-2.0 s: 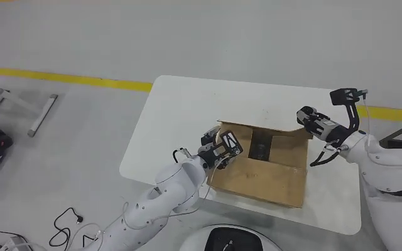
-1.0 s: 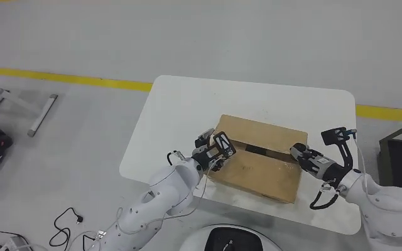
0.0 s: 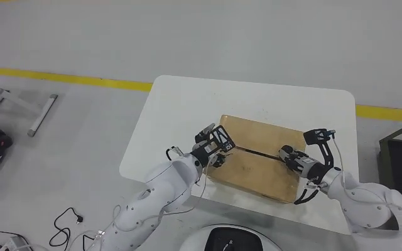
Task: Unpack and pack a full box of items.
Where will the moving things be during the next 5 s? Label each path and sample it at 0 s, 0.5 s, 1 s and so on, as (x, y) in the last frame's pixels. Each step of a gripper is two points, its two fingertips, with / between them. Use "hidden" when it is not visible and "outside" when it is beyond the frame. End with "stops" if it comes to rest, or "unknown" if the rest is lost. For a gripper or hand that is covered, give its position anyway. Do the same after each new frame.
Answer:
brown cardboard box: (256, 159) (256, 159) (256, 159) (256, 159) (256, 159) (259, 160) (266, 160) (269, 161) (269, 161) (271, 161) (272, 161)
robot's left gripper: (209, 123)/(232, 158) (206, 114)/(230, 144) (204, 116)/(228, 145) (197, 114)/(221, 144) (182, 130)/(203, 161) (173, 134)/(197, 160) (196, 142)/(220, 171) (188, 145)/(212, 172) (192, 154)/(211, 183) (199, 149)/(217, 175) (200, 148)/(201, 149)
robot's right gripper: (277, 151)/(277, 151) (277, 151)/(278, 151) (283, 137)/(284, 137) (270, 150)/(270, 150) (271, 149)/(271, 149) (273, 148)/(273, 148) (277, 146)/(277, 146) (281, 147)/(281, 147) stops

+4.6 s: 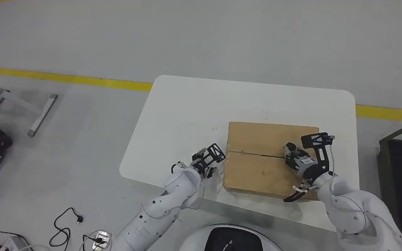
robot's left gripper: (200, 148)/(217, 171) (200, 149)/(200, 149) (200, 148)/(213, 168) (206, 136)/(224, 162) (215, 142)/(218, 146) (214, 139)/(214, 139) (212, 128)/(225, 143) (206, 122)/(229, 144) (210, 116)/(232, 134) (221, 117)/(247, 146) (194, 124)/(222, 151)

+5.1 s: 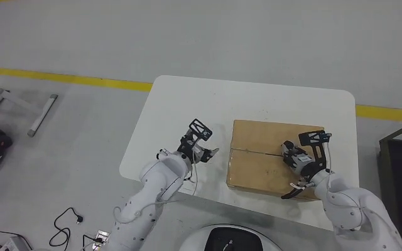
robot's left gripper: (191, 128)/(219, 152) (202, 129)/(226, 141) (205, 129)/(224, 136) (206, 129)/(227, 136) (211, 129)/(211, 129) (207, 112)/(217, 117) (184, 115)/(217, 134) (191, 128)/(220, 148) (174, 122)/(204, 143) (172, 127)/(202, 151) (184, 132)/(208, 157)

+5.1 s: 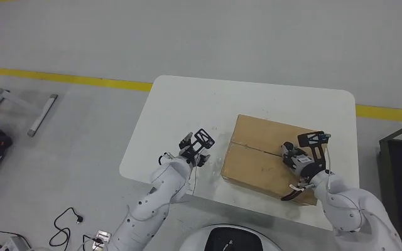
brown cardboard box: (274, 159) (280, 161) (286, 166) stops
robot's left gripper: (187, 133)/(210, 158) (208, 139)/(231, 168) (217, 143)/(240, 175) (219, 137)/(240, 168) (207, 119)/(235, 142) (210, 117)/(239, 142) (208, 128)/(225, 159) (226, 127)/(239, 158) (236, 138)/(238, 143) (233, 134)/(233, 135) (238, 134)/(238, 134)
robot's right gripper: (280, 146)/(280, 146) (282, 145)/(282, 145) (280, 152)/(280, 152) (278, 154)/(278, 154) (278, 154)/(278, 154) (277, 153)/(278, 153) (279, 153)/(279, 153) (280, 153)/(280, 153) (278, 153)/(278, 153) (278, 152)/(278, 152) (274, 153)/(275, 153)

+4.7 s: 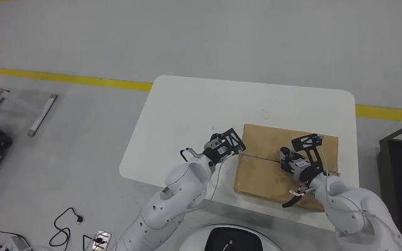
brown cardboard box: (288, 167) (287, 166) (285, 165) (285, 165) (285, 165) (285, 165) (286, 164) (288, 164) (290, 171) (292, 177) (292, 176)
robot's left gripper: (232, 133)/(232, 133) (244, 136)/(245, 137) (245, 130)/(264, 164) (209, 117)/(238, 149) (209, 113)/(233, 142) (222, 109)/(243, 140) (236, 120)/(239, 124) (244, 122)/(244, 122) (267, 132)/(267, 133) (253, 117)/(274, 157) (238, 99)/(265, 140)
robot's right gripper: (276, 152)/(277, 152) (274, 153)/(274, 153) (274, 153)/(274, 152) (272, 151)/(272, 151) (274, 150)/(274, 150) (289, 144)/(289, 144) (289, 147)/(289, 147) (286, 146)/(287, 146) (285, 146)/(285, 145) (297, 141)/(304, 139) (304, 155)/(304, 155)

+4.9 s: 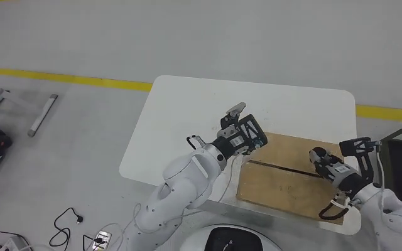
robot's left gripper: (239, 101)/(265, 142) (238, 95)/(265, 136) (241, 92)/(272, 136) (280, 101)/(308, 152) (235, 104)/(269, 139) (206, 118)/(234, 133) (208, 146)/(229, 147) (214, 147)/(230, 139) (216, 158)/(213, 129) (217, 156)/(209, 125) (220, 141)/(219, 135)
robot's right gripper: (307, 152)/(309, 151) (286, 158)/(286, 158) (285, 153)/(285, 153) (334, 142)/(335, 142) (335, 145)/(336, 145) (326, 143)/(327, 143) (321, 145)/(321, 145) (315, 145)/(315, 145) (306, 149)/(306, 149) stops

